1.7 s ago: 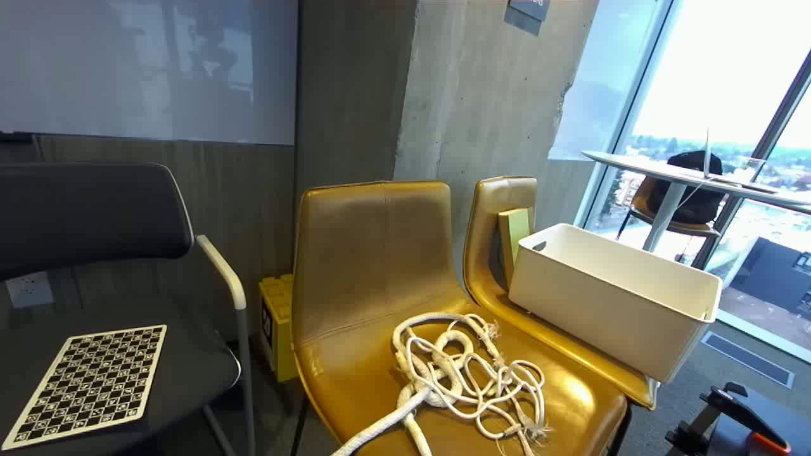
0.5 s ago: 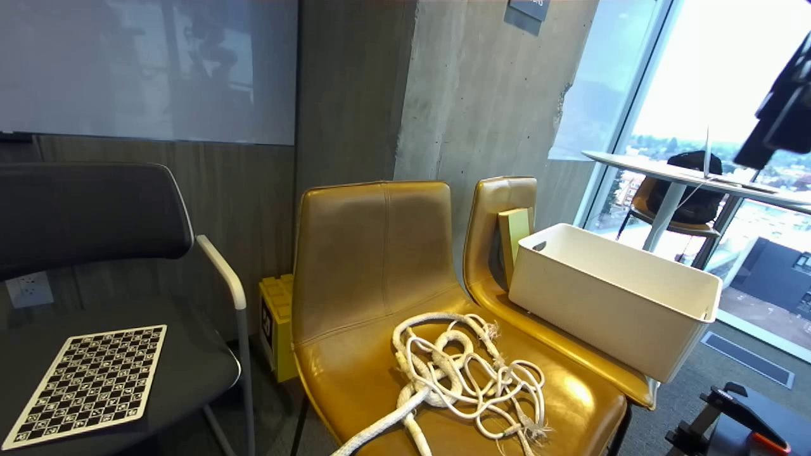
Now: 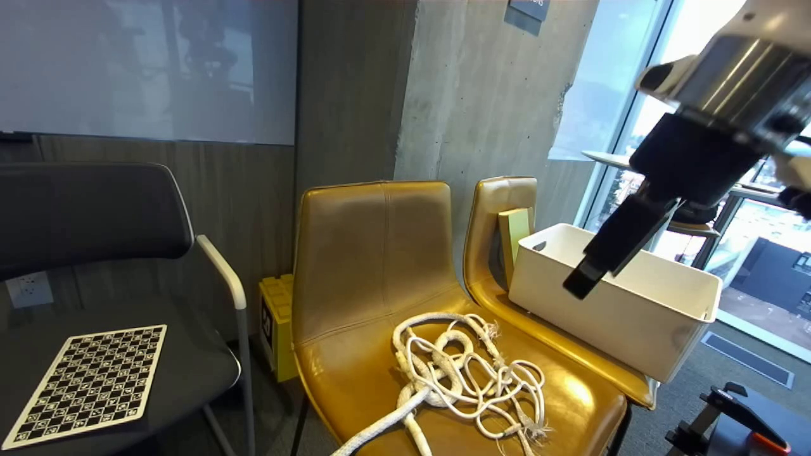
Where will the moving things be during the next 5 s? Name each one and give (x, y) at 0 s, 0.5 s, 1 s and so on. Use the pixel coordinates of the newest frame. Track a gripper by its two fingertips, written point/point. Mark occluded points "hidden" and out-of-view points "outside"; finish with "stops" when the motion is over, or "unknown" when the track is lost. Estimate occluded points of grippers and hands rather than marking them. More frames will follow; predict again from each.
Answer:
long thin white cord: (484, 381) (484, 381) (484, 381) (484, 381) (484, 381) (484, 381) (484, 381) (484, 381) (486, 381) (489, 382) (490, 360)
gripper: (595, 267)/(573, 290) (565, 303)/(535, 332) (534, 343)/(498, 375) (530, 337)/(494, 362) (546, 357)/(512, 385) (531, 324)/(494, 350) (536, 311)/(499, 336) (551, 340)/(515, 369) (549, 364)/(528, 383) (539, 379)/(537, 380) (532, 341)/(531, 342)

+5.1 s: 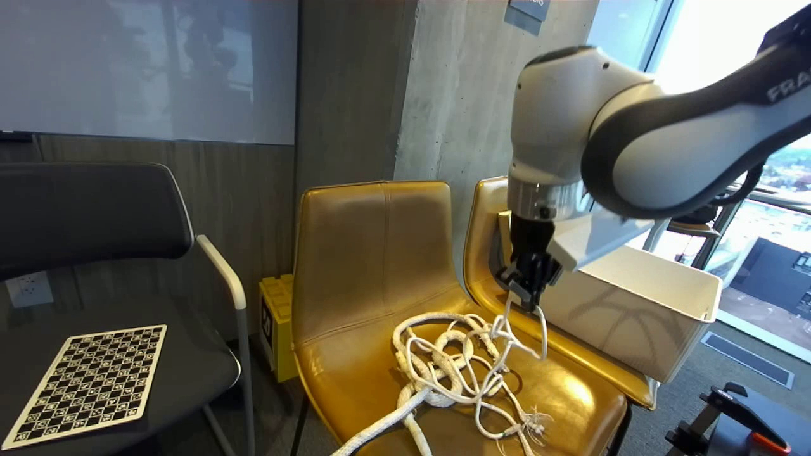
long thin white cord: (490, 352) (507, 268) (540, 181) (553, 174) (565, 172) (563, 201) (561, 229) (557, 257) (552, 283) (545, 293) (539, 301)
gripper: (530, 309)/(529, 310) (549, 170)/(547, 170) (598, 23)/(596, 23) outside (628, 13)/(626, 13) (637, 45)/(635, 45) (639, 74)/(638, 74) (620, 156)/(619, 156) (631, 214)/(630, 215) (635, 213)/(619, 219) (602, 181)/(572, 191)

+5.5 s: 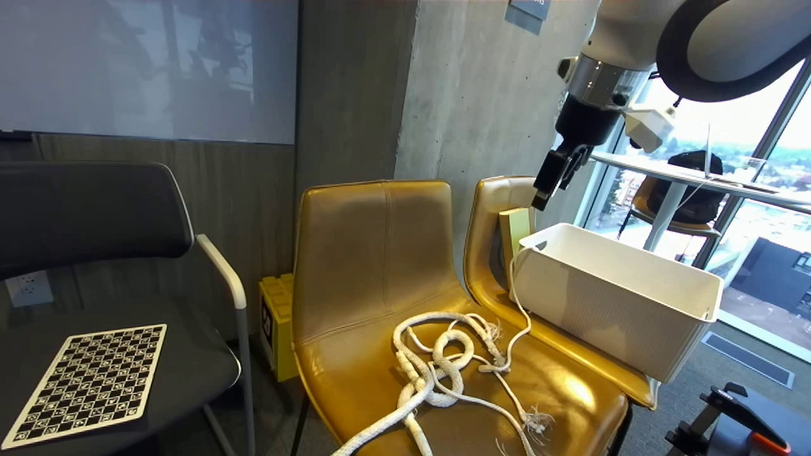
long thin white cord: (532, 308) (532, 308) (532, 308) (532, 308) (532, 308) (532, 305) (532, 295) (532, 286) (535, 256) (578, 196) (626, 215)
gripper: (559, 187)/(538, 207) (545, 251)/(537, 284) (528, 270)/(532, 307) (514, 293)/(524, 330) (515, 302)/(527, 337) (517, 320)/(527, 347) (520, 329)/(522, 336) (524, 313)/(524, 316) (540, 231)/(540, 233) (595, 145)/(595, 146) (659, 177)/(659, 179)

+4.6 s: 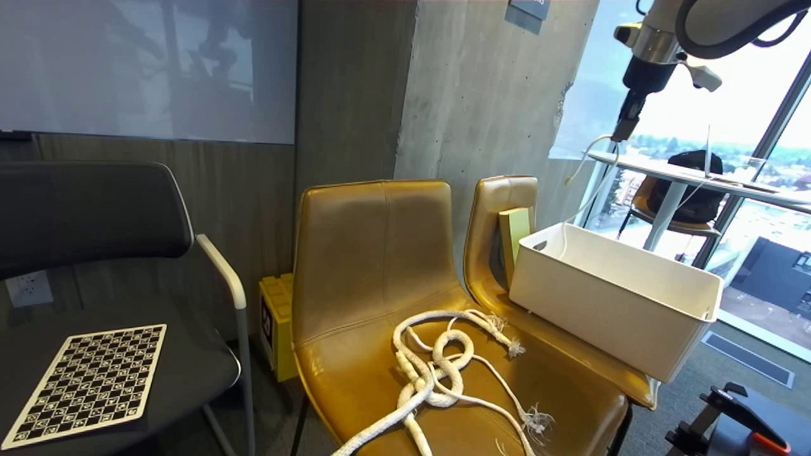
long thin white cord: (589, 184) (636, 223) (650, 243) hidden hidden hidden hidden hidden hidden hidden hidden
gripper: (614, 141)/(613, 142) (665, 190)/(664, 191) (664, 214)/(660, 221) (641, 183)/(630, 190) (612, 205)/(605, 214) (557, 268)/(548, 291) (532, 355)/(520, 395) (500, 373)/(483, 413) (484, 376)/(466, 414) (474, 383)/(466, 401) (470, 386)/(468, 390)

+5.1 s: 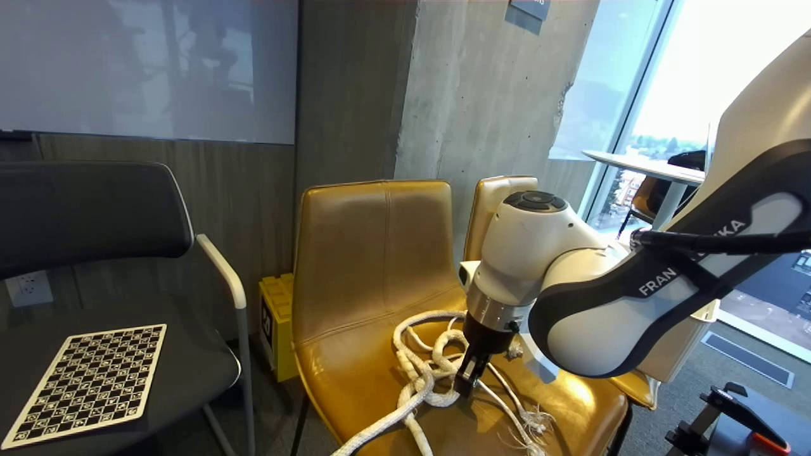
thin white rope with frayed ends: (492, 396) (489, 357) (503, 279) (556, 196) (587, 183) (612, 187) (617, 213) hidden hidden hidden hidden
gripper: (468, 384)/(466, 388) (468, 308)/(466, 311) (518, 205)/(516, 207) (583, 126)/(581, 127) (627, 100)/(625, 100) (637, 118)/(634, 118) (637, 171)/(635, 172) (639, 186)/(628, 189) (630, 159)/(609, 167) (590, 191)/(572, 203) (537, 256)/(515, 278)

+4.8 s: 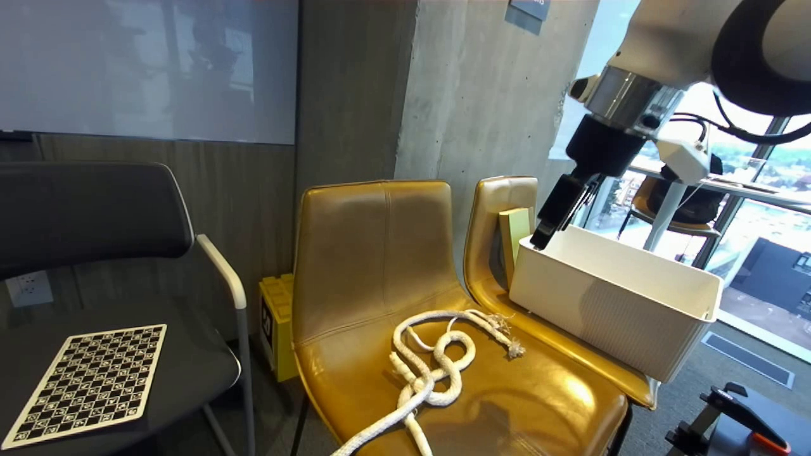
short thick white rope: (432, 381) (432, 381) (432, 381) (432, 381) (432, 381) (432, 379) (431, 378) (438, 360) (472, 281) (525, 205) (590, 153)
gripper: (557, 227)/(537, 244) (515, 293)/(489, 318) (484, 315)/(456, 340) (474, 333)/(446, 358) (464, 338)/(436, 364) (458, 355)/(437, 375) (444, 363)/(439, 368) (449, 334)/(445, 338) (480, 231)/(476, 233) (550, 142)/(546, 142) (644, 107)/(640, 107)

